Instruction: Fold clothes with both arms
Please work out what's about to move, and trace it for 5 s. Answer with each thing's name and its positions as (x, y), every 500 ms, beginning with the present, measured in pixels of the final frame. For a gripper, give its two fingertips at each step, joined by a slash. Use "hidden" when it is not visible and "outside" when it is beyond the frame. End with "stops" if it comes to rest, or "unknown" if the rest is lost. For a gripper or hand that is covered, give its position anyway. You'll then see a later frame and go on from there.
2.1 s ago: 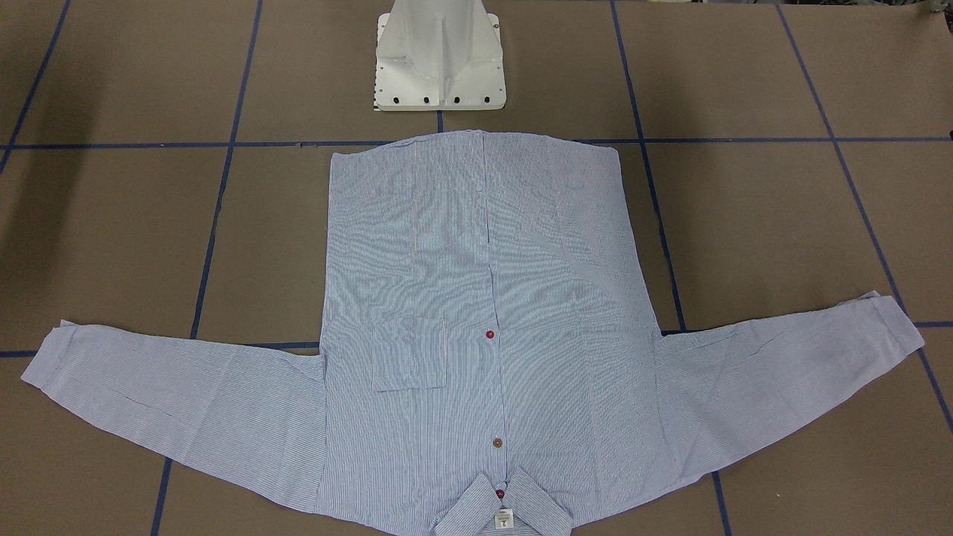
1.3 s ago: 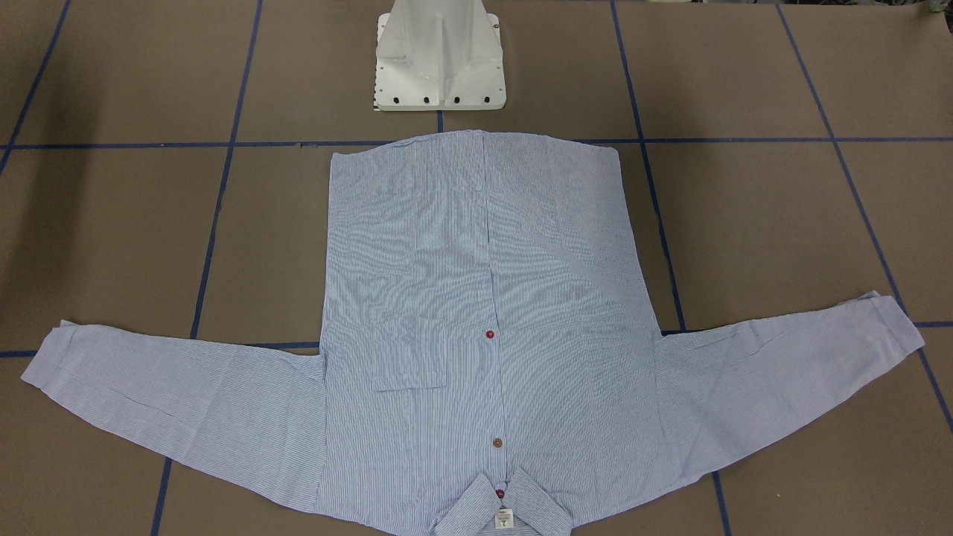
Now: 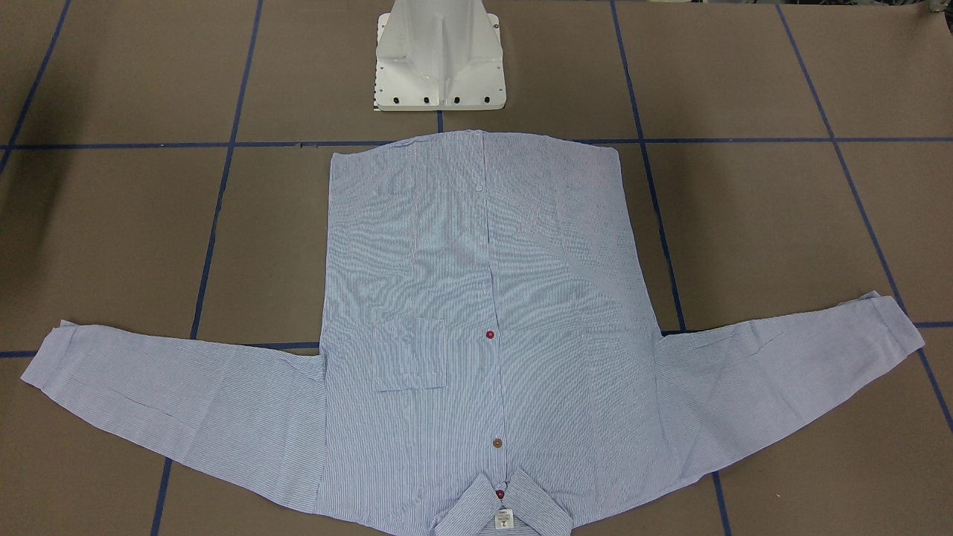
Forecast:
robot's right gripper: outside (37, 305)/outside (84, 319)/(29, 319) (108, 339)/(56, 340) (93, 340)/(41, 339) (79, 339)/(29, 337) (76, 342)/(35, 340) (76, 342)/(35, 340) (69, 345)/(49, 344) (71, 344)/(70, 344) (129, 372)/(128, 372)

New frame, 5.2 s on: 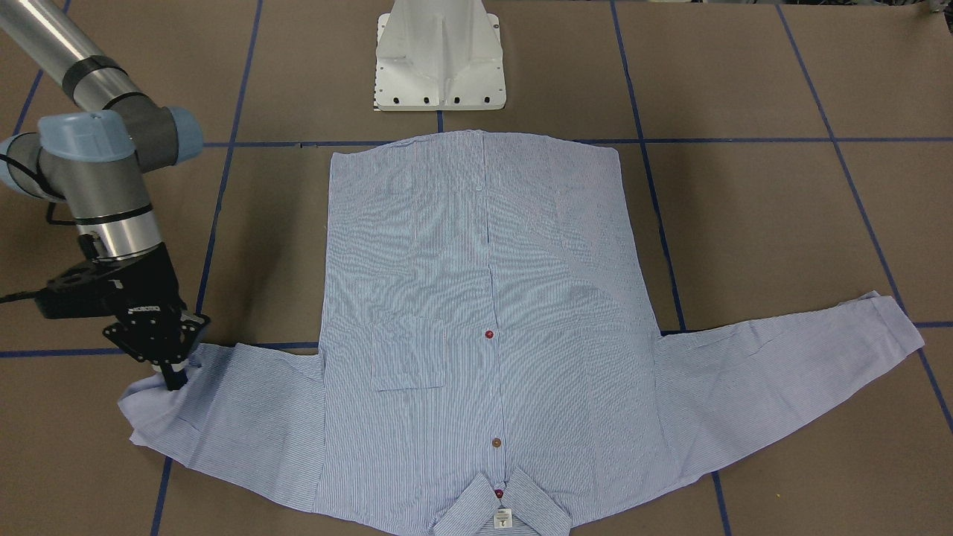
light blue striped shirt: (497, 353) (508, 351) (518, 350) (528, 348) stops
robot's left gripper: outside outside outside outside outside outside outside outside outside/(950, 221) outside/(936, 260) (946, 295)/(891, 284)
robot's right gripper: (181, 388)/(180, 388) (311, 385)/(311, 385) (437, 359)/(436, 359) (507, 332)/(507, 332) (543, 317)/(543, 317) (570, 306)/(568, 306) (616, 292)/(561, 281) (538, 335)/(468, 316) (354, 326)/(276, 322) (138, 263)/(48, 274) (41, 240)/outside

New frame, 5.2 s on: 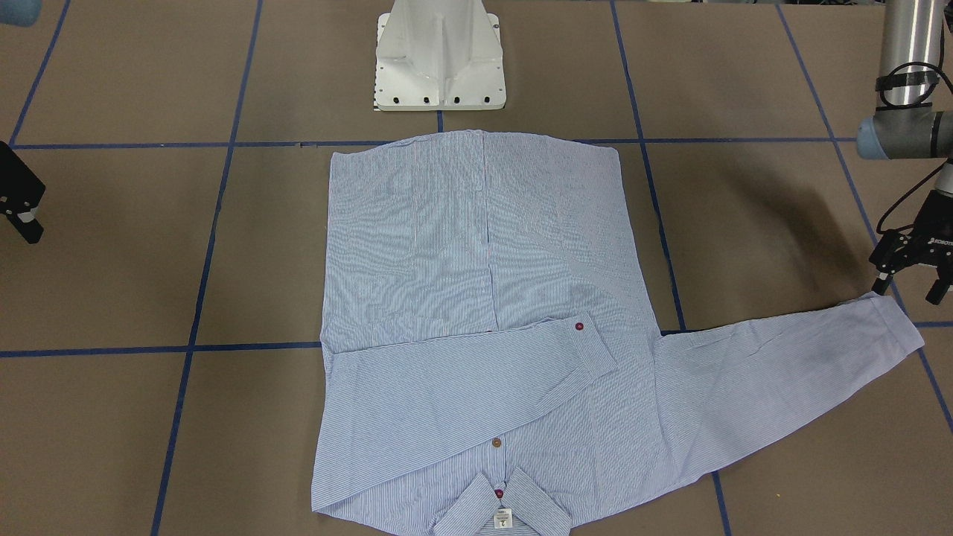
light blue striped shirt: (533, 344) (533, 344) (533, 344) (533, 344) (533, 344) (533, 344) (528, 344) (514, 344) (503, 343) (496, 340) (491, 338)
robot's left gripper: (929, 302)/(878, 293) (909, 303)/(871, 297) (903, 303)/(871, 299) (896, 306)/(867, 302) (895, 308)/(871, 305) (881, 305)/(877, 304) (851, 304)/(850, 304) (764, 315)/(763, 314) (600, 328)/(598, 327) (473, 308)/(471, 307) (438, 296)/(436, 296)

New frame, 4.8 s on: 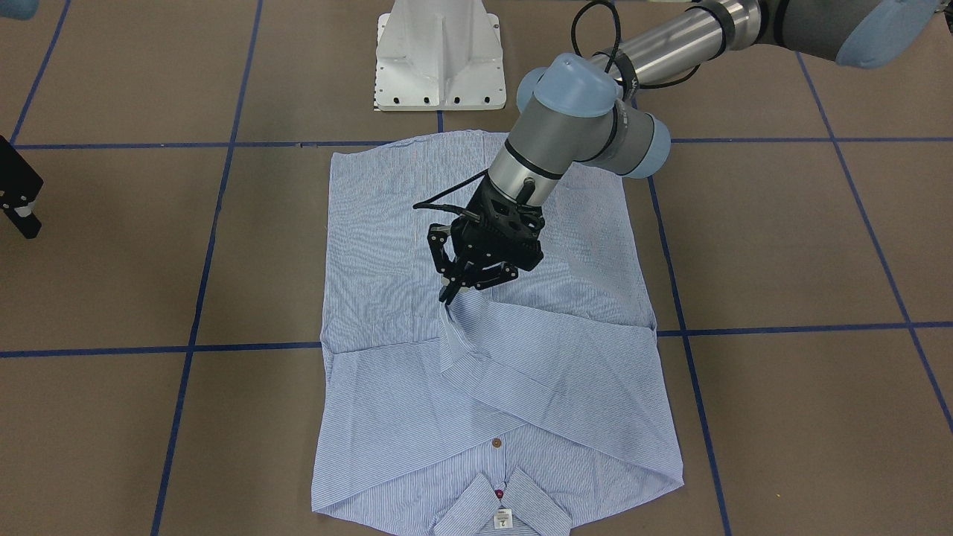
robot's left gripper: (445, 299)/(444, 299) (427, 287)/(422, 285) (432, 269)/(386, 250) (498, 195)/(442, 167) (567, 134)/(514, 106) (612, 141)/(564, 127) (595, 152)/(553, 142) (605, 149)/(563, 139) (627, 162)/(583, 151) (631, 167)/(588, 158) (626, 166)/(595, 160)
robot's right gripper: (33, 233)/outside (33, 233)/outside (46, 230)/outside (198, 189)/(125, 191) (300, 127)/(244, 124) (304, 119)/(249, 115) stops

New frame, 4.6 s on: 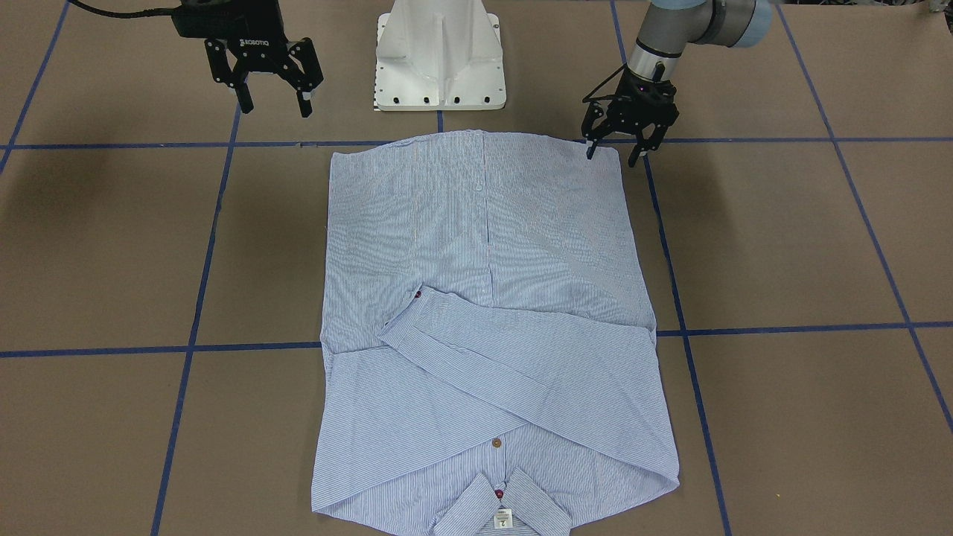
robot's left gripper: (630, 166)/(589, 157) (625, 166)/(595, 160) (625, 166)/(597, 160) (621, 162)/(596, 157) (615, 158)/(595, 154) (605, 151)/(605, 151) (603, 131)/(602, 131) stops
robot's right gripper: (306, 118)/(252, 114) (306, 117)/(252, 114) (306, 117)/(252, 114) (306, 118)/(252, 114) (306, 117)/(252, 114) (306, 118)/(252, 114) (320, 110)/(268, 108) (343, 119)/(302, 118) (344, 148)/(316, 148) (341, 157)/(315, 156) (339, 160)/(316, 158)

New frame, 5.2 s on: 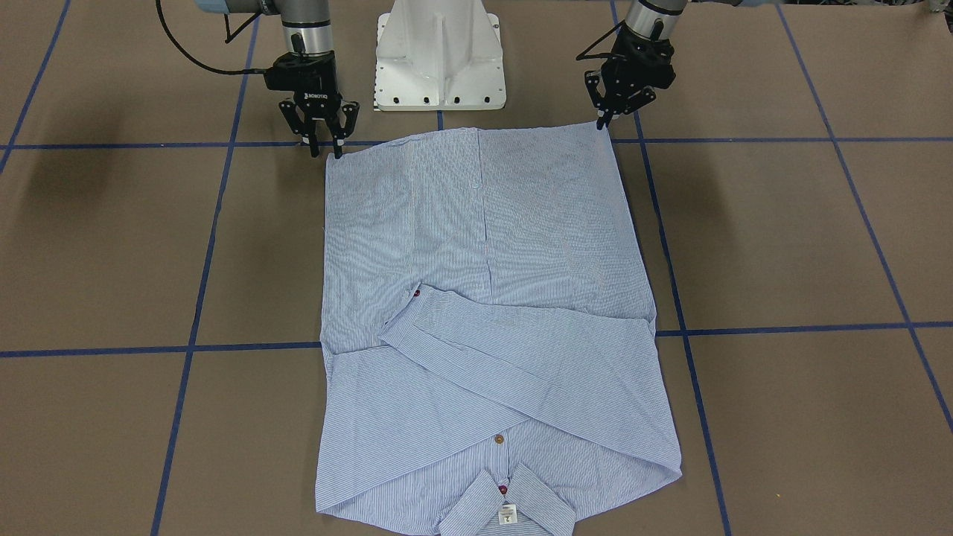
light blue striped shirt: (491, 332) (491, 332) (491, 332) (491, 332) (491, 326) (487, 303) (474, 221) (474, 229) (476, 259) (479, 283) (481, 302)
robot's left gripper: (600, 129)/(600, 129) (601, 129)/(600, 129) (601, 129)/(600, 129) (600, 128)/(600, 128) (599, 127)/(599, 127) (588, 97)/(587, 97) (597, 11)/(597, 11) (619, 55)/(618, 54) (643, 156)/(642, 156) (646, 221)/(646, 221) (649, 260)/(648, 260)
robot's right gripper: (338, 160)/(317, 159) (339, 160)/(319, 159) (340, 161)/(321, 160) (342, 161)/(329, 161) (341, 161)/(340, 161) (330, 110)/(329, 110) (300, 34)/(299, 34) (298, 52)/(298, 52) (315, 138)/(314, 138) (304, 234)/(304, 234) (323, 299)/(322, 299)

